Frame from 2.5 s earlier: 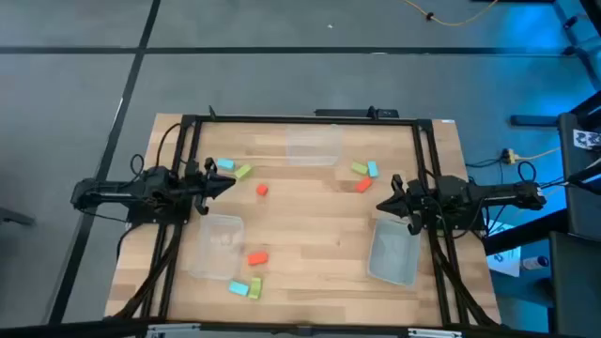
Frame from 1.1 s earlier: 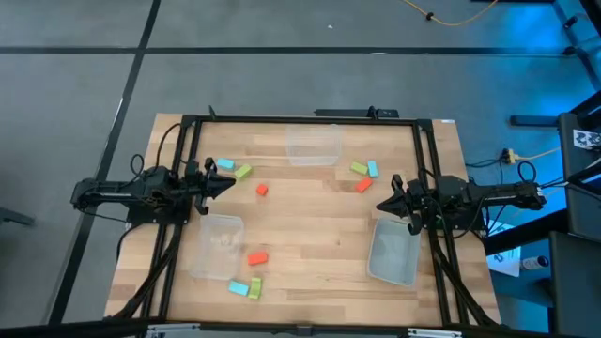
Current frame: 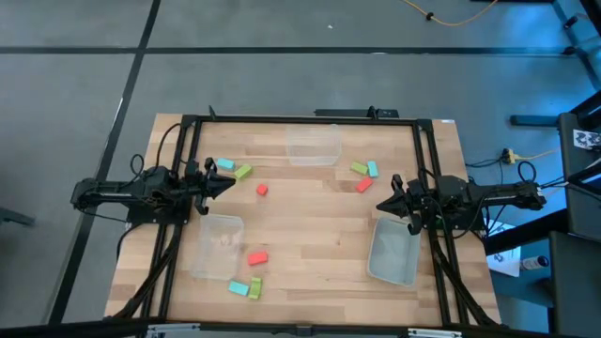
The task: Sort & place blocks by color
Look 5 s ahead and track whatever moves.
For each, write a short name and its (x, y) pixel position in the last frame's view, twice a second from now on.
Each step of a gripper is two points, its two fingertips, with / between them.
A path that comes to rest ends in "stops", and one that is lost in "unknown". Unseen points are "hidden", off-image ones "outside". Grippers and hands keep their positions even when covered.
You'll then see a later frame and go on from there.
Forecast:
robot's left gripper: (236, 181)/(236, 183) (236, 181)/(236, 183) (236, 181)/(236, 183) (236, 181)/(236, 183) (236, 181)/(236, 183) (236, 181)/(236, 183) (236, 181)/(236, 183) (235, 179)/(235, 181) (225, 158)/(225, 158) (244, 149)/(245, 151) (245, 153)/(245, 154)
robot's right gripper: (377, 208)/(377, 207) (377, 208)/(377, 207) (377, 208)/(377, 207) (387, 198)/(386, 198) (411, 162)/(411, 161) (381, 166)/(381, 165) (379, 167)/(379, 166) stops

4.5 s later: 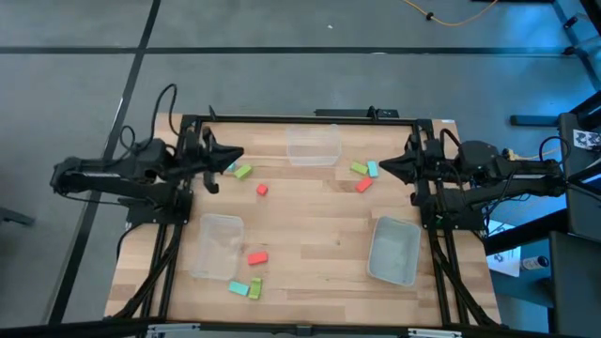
red rectangular block: (363, 185) (363, 185) (363, 185) (363, 185) (363, 185) hidden (368, 196) (370, 200) (370, 200) (368, 201) (365, 196)
robot's right gripper: (380, 165)/(380, 164) (376, 165)/(376, 163) (369, 166)/(371, 153) (372, 166)/(388, 164) (368, 177)/(383, 182) (363, 181)/(377, 187) (363, 182)/(377, 189) (363, 183)/(377, 189) (363, 197)/(376, 189) (366, 208)/(376, 197) (368, 210)/(375, 200)

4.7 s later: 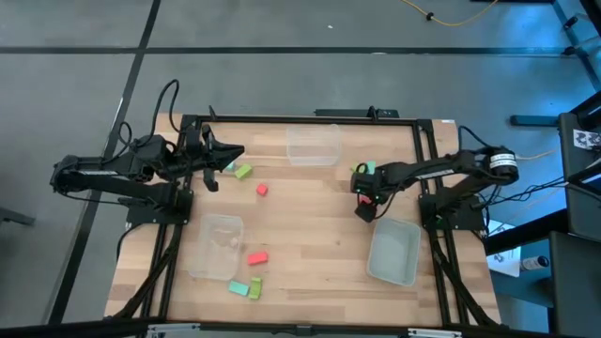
red rectangular block: (367, 201) (363, 193) (359, 186) (355, 178) (354, 176) (355, 178) (369, 207) hidden hidden hidden hidden
robot's right gripper: (366, 209)/(375, 197) (370, 208)/(374, 202) (374, 194)/(378, 188) (352, 184)/(353, 180) (352, 183)/(352, 178) (352, 183)/(352, 179) (379, 222)/(380, 216) (395, 252)/(401, 248) (390, 254)/(398, 252) stops

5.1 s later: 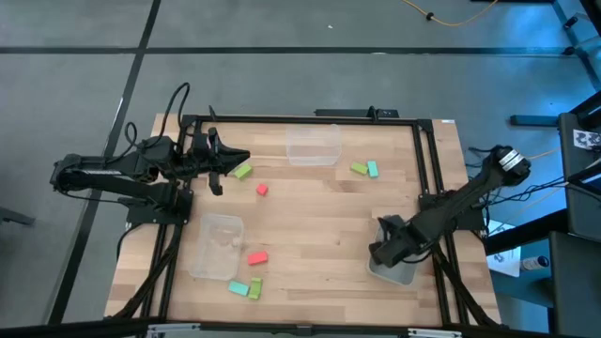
robot's left gripper: (250, 153)/(250, 154) (250, 153)/(250, 154) (250, 153)/(250, 154) (250, 151)/(250, 153) (250, 152)/(250, 154) (258, 155)/(259, 161) (259, 144)/(263, 155) (251, 166)/(260, 172) (259, 185)/(268, 190) stops
robot's right gripper: (388, 255)/(398, 252) (366, 222)/(376, 215) (343, 180)/(347, 166) (357, 179)/(356, 172) (357, 184)/(357, 184) stops

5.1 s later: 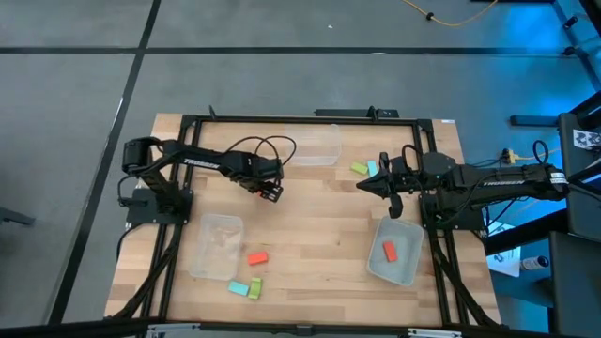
red block with square end: (262, 190) (262, 190) hidden hidden hidden hidden hidden (288, 175) (294, 182) (308, 192) (317, 197)
robot's left gripper: (258, 188)/(267, 192) (259, 188)/(269, 193) (262, 188)/(270, 193) (263, 189)/(271, 195) (266, 189)/(271, 194) (268, 185)/(273, 190) (285, 161)/(288, 168) (289, 175)/(290, 182) (293, 181)/(293, 188) (307, 193)/(309, 200) (317, 197)/(318, 205)
robot's right gripper: (357, 186)/(357, 186) (357, 186)/(357, 186) (357, 186)/(357, 186) (357, 186)/(357, 186) (357, 186)/(357, 186) (357, 186)/(357, 186) (357, 185)/(357, 185) (357, 187)/(357, 187) (353, 185)/(353, 185) (330, 199)/(329, 186) (324, 208)/(323, 190)

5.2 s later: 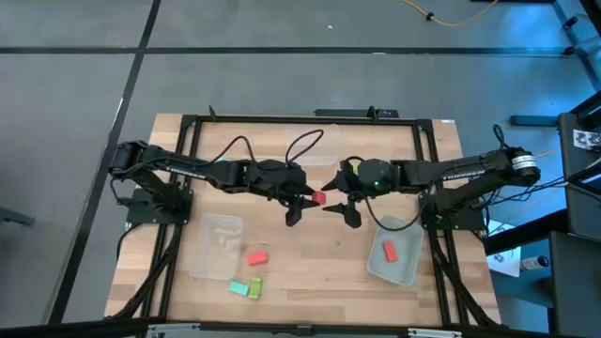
red block with square end: (318, 197) (318, 197) (328, 196) (348, 195) (362, 194) (378, 208) (411, 246) (398, 248) hidden hidden hidden
robot's left gripper: (318, 196)/(319, 204) (318, 196)/(319, 205) (313, 195)/(313, 206) (291, 169)/(291, 181) (282, 164)/(282, 174) stops
robot's right gripper: (323, 209)/(322, 191) (320, 205)/(319, 195) (323, 204)/(323, 196) (359, 201)/(359, 192) (370, 196)/(369, 188) (383, 216)/(379, 209) (414, 251)/(414, 245) (403, 250)/(405, 242) (403, 249)/(406, 241) (401, 244)/(405, 237) (402, 244)/(406, 236)

